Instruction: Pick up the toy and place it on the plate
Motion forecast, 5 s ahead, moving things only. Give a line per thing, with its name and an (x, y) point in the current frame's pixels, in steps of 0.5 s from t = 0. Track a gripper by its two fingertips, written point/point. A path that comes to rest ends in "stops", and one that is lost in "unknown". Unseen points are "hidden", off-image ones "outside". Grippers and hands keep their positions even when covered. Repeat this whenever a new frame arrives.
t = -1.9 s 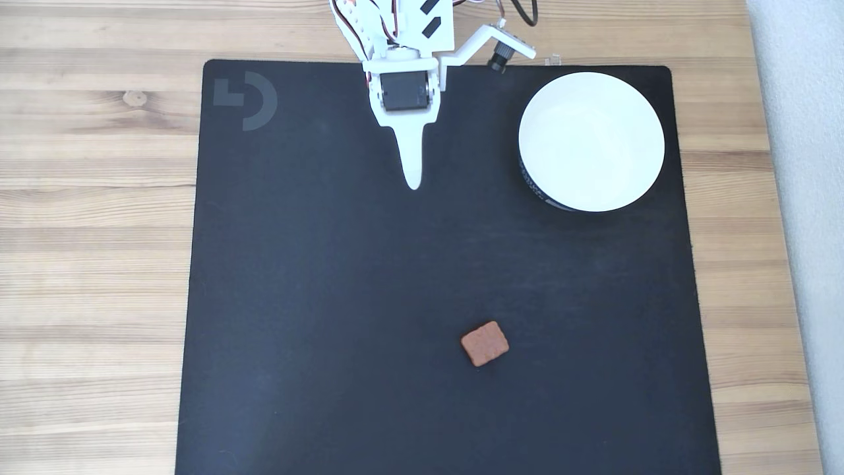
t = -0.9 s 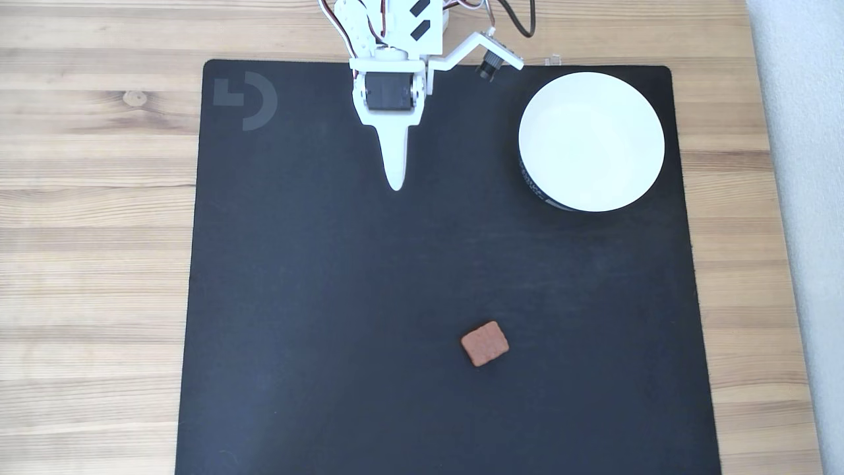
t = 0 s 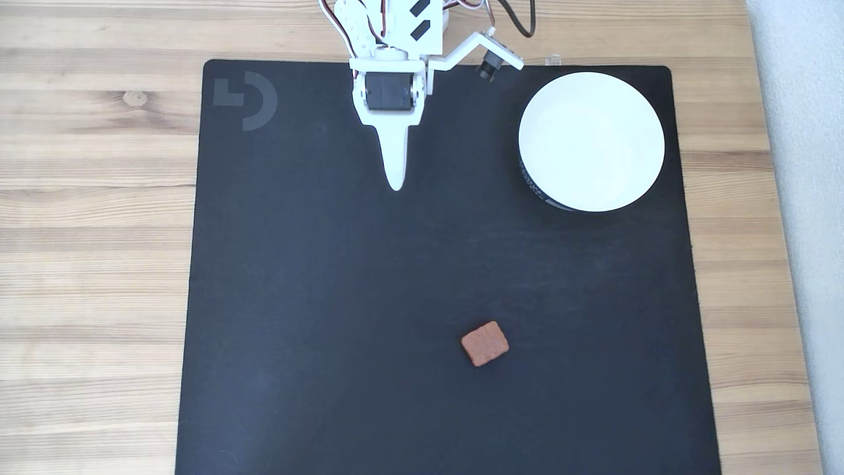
gripper: (398, 189)/(398, 189) (397, 189)/(397, 189) (395, 189)/(395, 189) (395, 189)/(395, 189) (395, 181)/(395, 181) (453, 241)/(453, 241) (497, 300)/(497, 301) (506, 328)/(506, 329) (494, 346)/(494, 347) (490, 343)/(490, 344) (489, 341)/(498, 379)

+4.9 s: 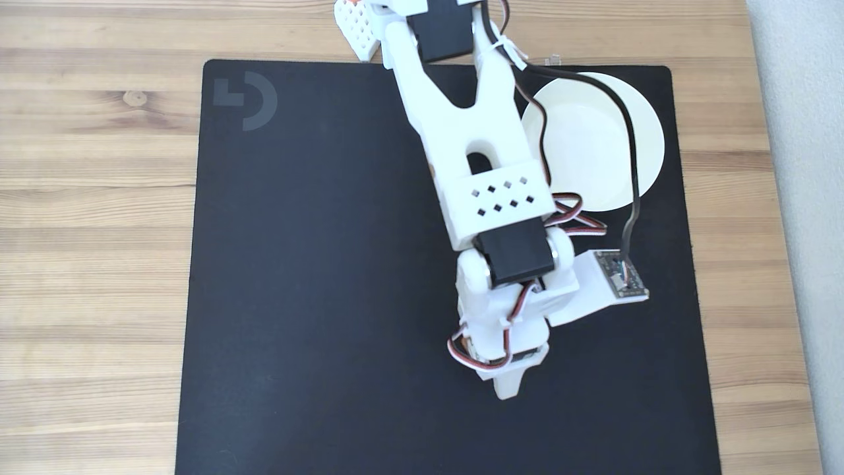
brown toy block: hidden hidden hidden hidden hidden hidden hidden hidden hidden (607, 284) (668, 214)
gripper: (489, 342)/(498, 380) (484, 329)/(494, 366) (482, 326)/(497, 362) (472, 315)/(485, 350) (476, 325)/(490, 361) (469, 321)/(481, 354) (468, 320)/(475, 338) (474, 330)/(479, 342) (523, 334)/(528, 349) (600, 278)/(607, 291) (694, 205)/(705, 216)

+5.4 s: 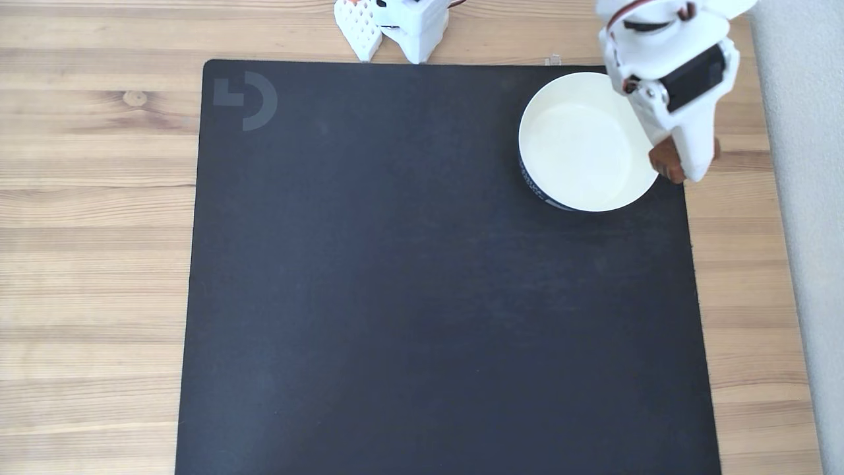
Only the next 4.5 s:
brown toy block: (683, 156) (645, 99) (603, 110) (571, 143) (567, 177) stops
gripper: (681, 150)/(691, 159) (650, 97)/(659, 103) (588, 111)/(593, 117) (574, 121)/(580, 131) (574, 122)/(582, 134) (481, 187)/(481, 187) (377, 196)/(376, 196) (386, 190)/(386, 190) (399, 190)/(399, 190) (389, 190)/(389, 190)

